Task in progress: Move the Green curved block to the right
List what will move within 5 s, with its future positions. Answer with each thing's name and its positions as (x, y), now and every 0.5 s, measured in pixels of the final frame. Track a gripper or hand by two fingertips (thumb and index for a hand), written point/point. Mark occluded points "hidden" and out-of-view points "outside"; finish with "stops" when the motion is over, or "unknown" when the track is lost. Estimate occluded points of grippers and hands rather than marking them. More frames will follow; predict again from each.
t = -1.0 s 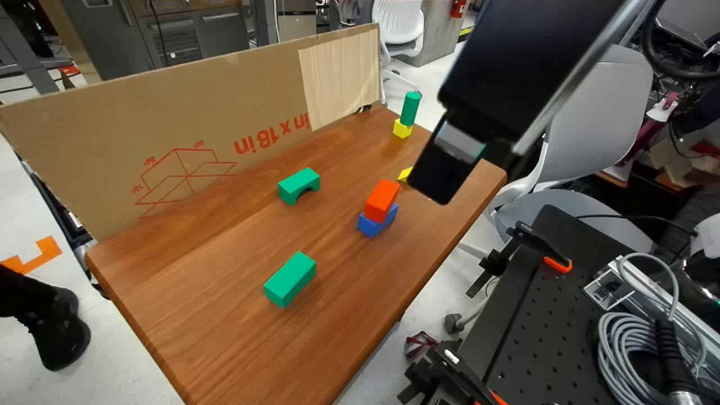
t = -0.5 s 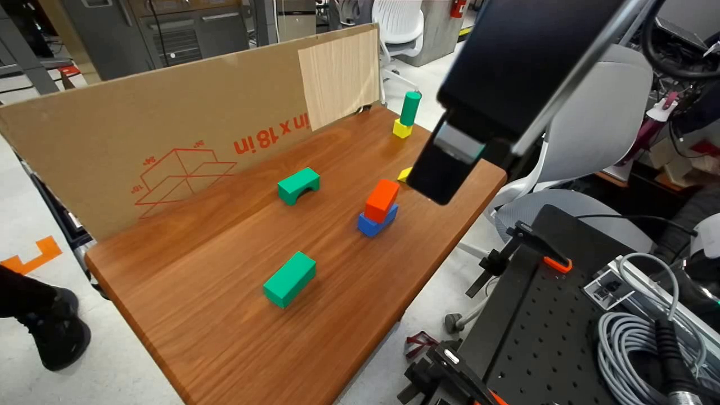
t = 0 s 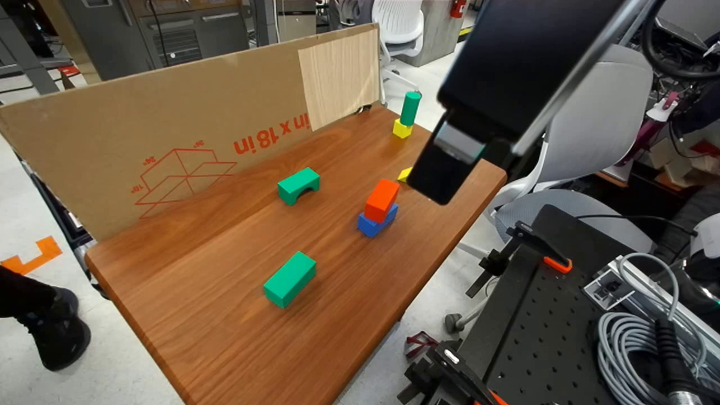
human hand: outside outside outside outside outside outside (712, 124)/(704, 138) (710, 124)/(703, 139) (702, 129)/(698, 144) (699, 136)/(693, 150) (706, 130)/(700, 145)
gripper: (463, 134)/(432, 188) (463, 134)/(431, 185) (416, 133)/(363, 166) (381, 141)/(332, 172) (355, 138)/(309, 167) (340, 147)/(297, 174) (331, 151)/(289, 177) (328, 164)/(288, 191) (324, 164)/(285, 192) (326, 176)/(289, 204) (320, 186)/(294, 206)

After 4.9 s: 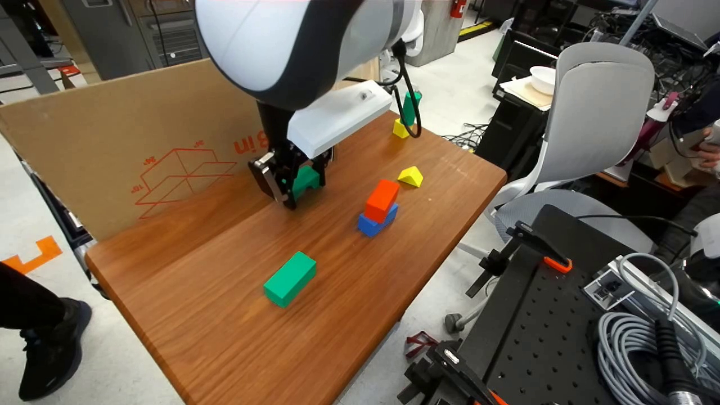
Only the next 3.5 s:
green arch block: (300, 183) (310, 173) (337, 167) (358, 160) (371, 155) (380, 151) stops
gripper: (319, 184)/(292, 205) (326, 176)/(302, 196) (353, 167)/(336, 187) (369, 161)/(353, 180) (388, 152)/(372, 169) (405, 147)/(381, 170) (398, 136)/(372, 161) (389, 57)/(351, 77)

